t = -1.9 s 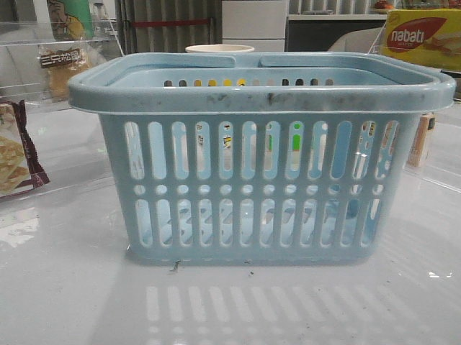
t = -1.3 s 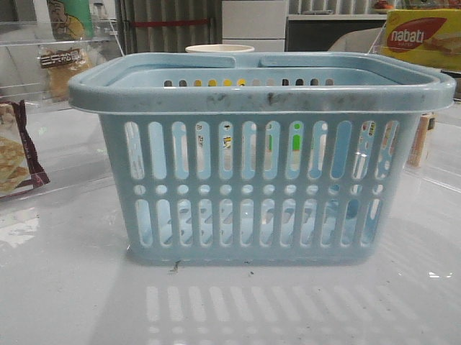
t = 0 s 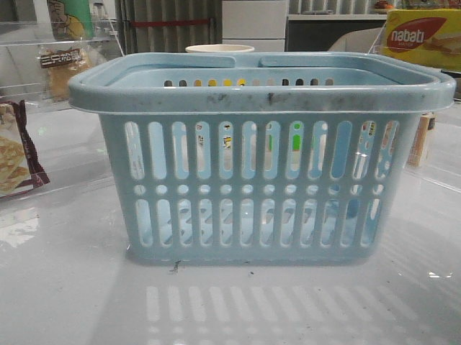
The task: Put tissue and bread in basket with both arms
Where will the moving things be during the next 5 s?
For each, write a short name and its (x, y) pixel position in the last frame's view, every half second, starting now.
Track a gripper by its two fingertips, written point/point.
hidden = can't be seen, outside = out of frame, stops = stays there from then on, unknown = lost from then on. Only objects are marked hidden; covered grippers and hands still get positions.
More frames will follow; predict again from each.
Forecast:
black tissue pack: hidden hidden hidden hidden hidden hidden (385, 4) (303, 100) (281, 191) (298, 220) (298, 220)

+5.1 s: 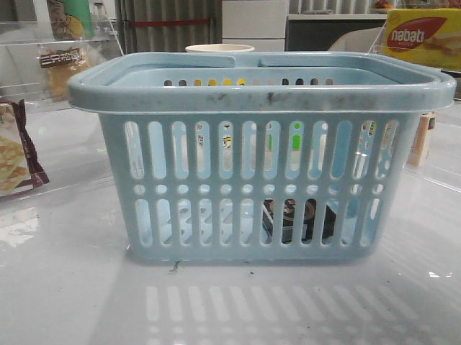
bread in clear wrapper: (67, 71) (67, 71) (67, 71) (67, 71) (67, 71) (57, 28) hidden (198, 55) (215, 160) (215, 175) (214, 189)
left gripper: outside outside (3, 44)/(31, 55) (18, 63)/(77, 73) (40, 71)/(82, 71) (33, 19)/(58, 20) outside outside (211, 70)/(249, 80) outside outside

